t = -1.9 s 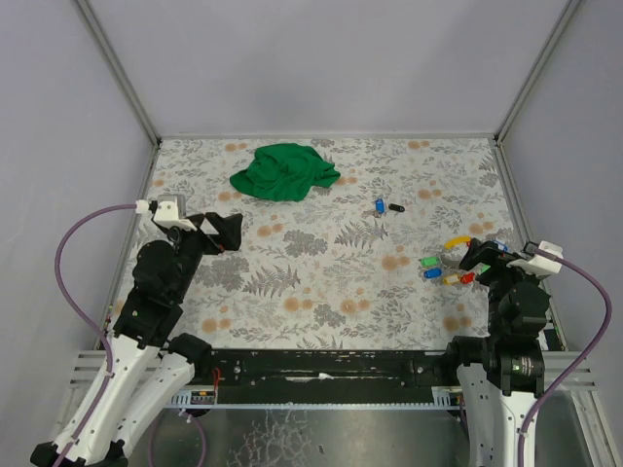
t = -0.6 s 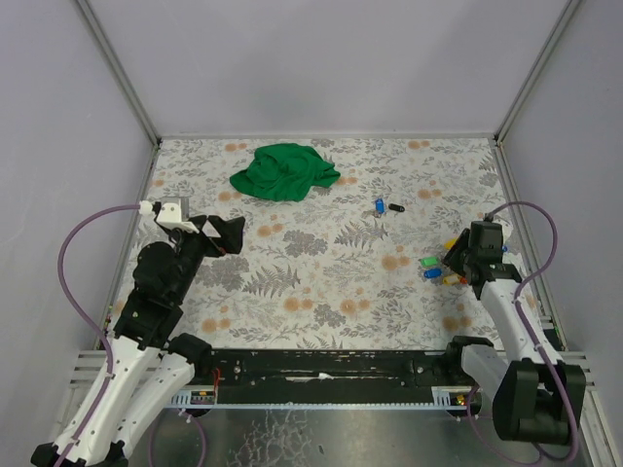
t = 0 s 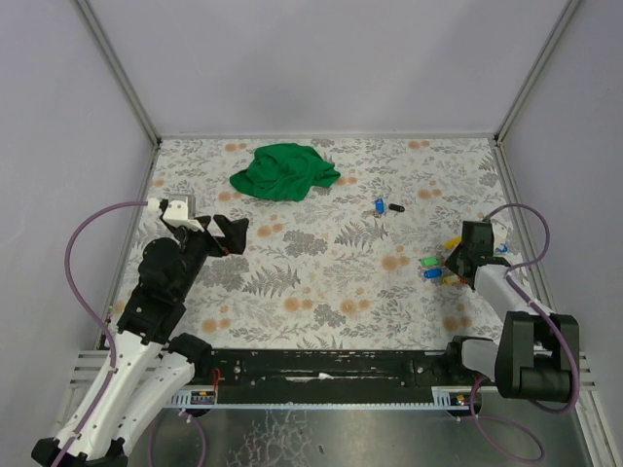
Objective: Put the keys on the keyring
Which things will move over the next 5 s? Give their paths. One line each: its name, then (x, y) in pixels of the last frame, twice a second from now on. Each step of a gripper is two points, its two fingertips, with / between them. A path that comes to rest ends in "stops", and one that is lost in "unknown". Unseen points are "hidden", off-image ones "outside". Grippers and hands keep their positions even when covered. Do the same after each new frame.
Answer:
large keyring with coloured key tags: (463, 257) (462, 256) (426, 263) (389, 270) (364, 277) (362, 282) (363, 282) (363, 280) (363, 278) (362, 277) (360, 271)
robot's left gripper: (214, 217)/(249, 220) (214, 217)/(249, 220) (239, 224)/(270, 229) (275, 251)/(296, 248) (301, 268)/(318, 260) (315, 272)/(331, 268) (319, 270)/(335, 273) (329, 270)/(340, 268) (340, 274)/(347, 269) (349, 277)/(351, 275) (349, 265)/(350, 265)
robot's right gripper: (452, 263)/(457, 267) (449, 266)/(451, 268) (417, 271)/(417, 271) (376, 277)/(376, 277) (347, 283)/(347, 283) (355, 293)/(355, 293) (359, 283)/(359, 283) (358, 280)/(358, 280) (356, 287)/(356, 287) (355, 288)/(355, 288) (353, 287)/(358, 282)

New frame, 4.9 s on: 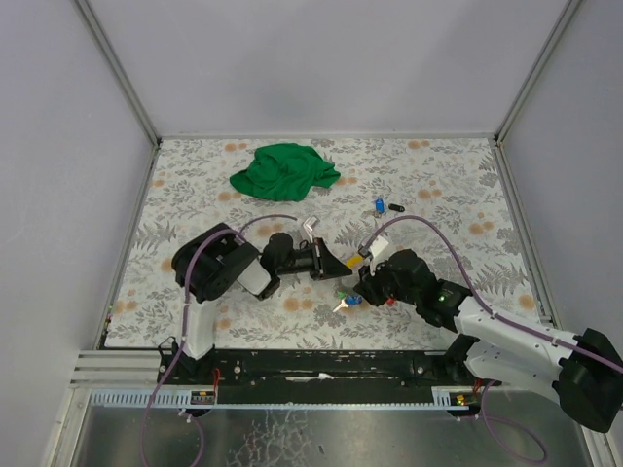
large keyring with coloured key tags: (361, 276) (352, 236) (342, 220) (335, 212) (338, 215) stops
robot's left gripper: (349, 268)/(350, 268) (343, 230)/(344, 231) (329, 206)/(331, 206) (325, 209)/(327, 210) (329, 213)/(330, 214) stops
robot's right gripper: (354, 288)/(357, 285) (351, 275)/(365, 260) (341, 263)/(360, 241) (334, 255)/(344, 242) (329, 248)/(334, 242) (328, 244)/(332, 239) stops

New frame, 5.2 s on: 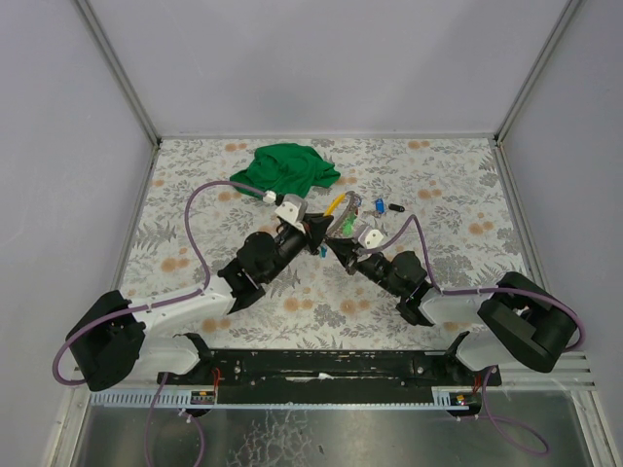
large keyring with coloured key tags: (340, 216) (328, 220) (331, 238) (338, 252) (344, 260) (342, 258) (336, 257) (328, 257) stops
robot's left gripper: (330, 215)/(332, 216) (320, 216)/(324, 217) (303, 239)/(312, 241) (318, 242)/(330, 246) (335, 269)/(340, 271) (327, 274)/(332, 275) (317, 246)/(322, 249) (325, 263)/(329, 267) (315, 260)/(320, 266) (318, 249)/(322, 257) (323, 257)/(326, 264)
robot's right gripper: (325, 240)/(326, 239) (327, 244)/(327, 244) (332, 252)/(332, 252) (337, 267)/(337, 267) (351, 274)/(351, 274) (347, 269)/(347, 269) (342, 265)/(342, 265) (333, 263)/(333, 263) (333, 259)/(333, 259) (332, 264)/(332, 264) (332, 264)/(332, 264)

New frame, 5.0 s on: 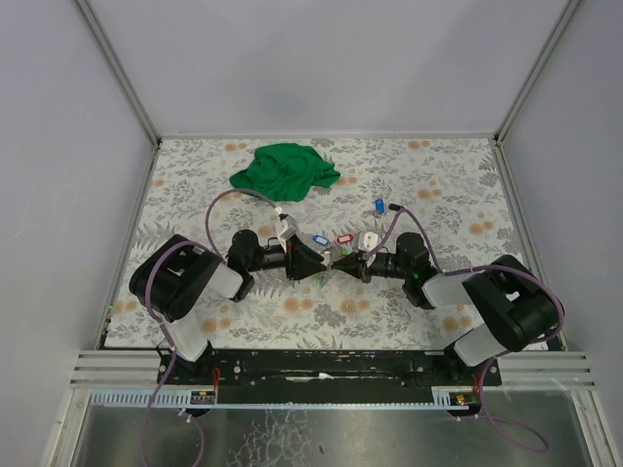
robot's left gripper: (323, 257)/(325, 264) (328, 259)/(329, 264) (330, 265)/(330, 266) (328, 266)/(328, 267) (328, 271)/(328, 271) (329, 272)/(329, 272) (328, 272)/(329, 273) (327, 268)/(328, 271) (322, 259)/(324, 265) stops

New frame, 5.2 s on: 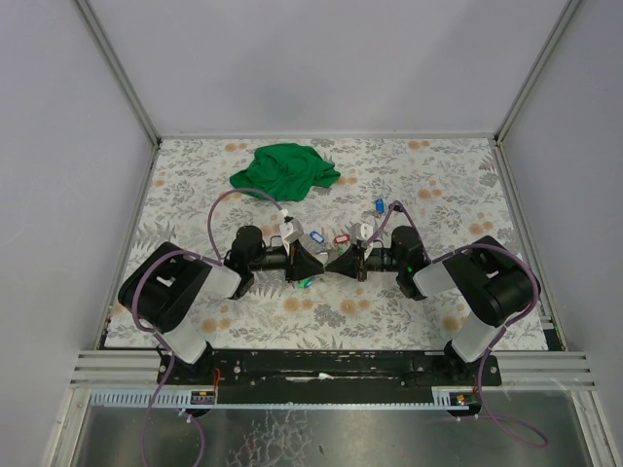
large keyring with coloured key tags: (320, 258) (321, 260) (322, 260) (322, 262) (323, 265) (323, 268) (322, 270) (320, 271) (317, 273) (314, 273) (312, 275)
robot's left gripper: (322, 264)/(323, 267) (324, 266)/(324, 267) (325, 264)/(325, 265) (326, 267)/(326, 268) (323, 264)/(323, 265) (326, 278)/(327, 279) (313, 279)/(322, 285) (312, 284)/(318, 287) stops
robot's right gripper: (326, 267)/(326, 267) (327, 269)/(327, 269) (331, 268)/(331, 264) (331, 268)/(332, 263) (336, 280)/(338, 275) (346, 281)/(350, 276) (346, 290)/(351, 285) (329, 291)/(334, 288) (325, 295)/(329, 292) (322, 294)/(327, 290) (320, 293)/(321, 292)

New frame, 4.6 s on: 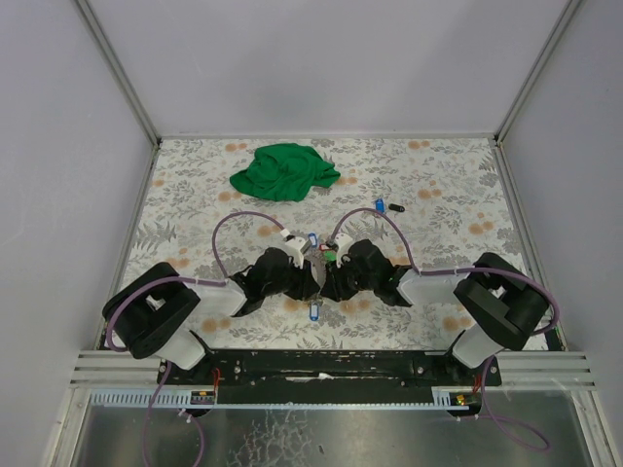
robot's left gripper: (315, 286)/(320, 289) (316, 286)/(321, 288) (314, 288)/(319, 290) (313, 288)/(317, 290) (310, 288)/(315, 290) (309, 287)/(314, 289) (310, 288)/(314, 290) (311, 289)/(315, 291) (314, 301)/(317, 302) (314, 302)/(317, 302) (309, 297)/(313, 298)
robot's right gripper: (322, 293)/(326, 290) (319, 293)/(319, 293) (317, 299)/(318, 298) (319, 301)/(320, 300) (319, 302)/(323, 297) (317, 307)/(321, 300) (321, 304)/(323, 299) (323, 296)/(323, 296) (329, 293)/(329, 293) (332, 295)/(333, 294) (329, 292)/(332, 287)

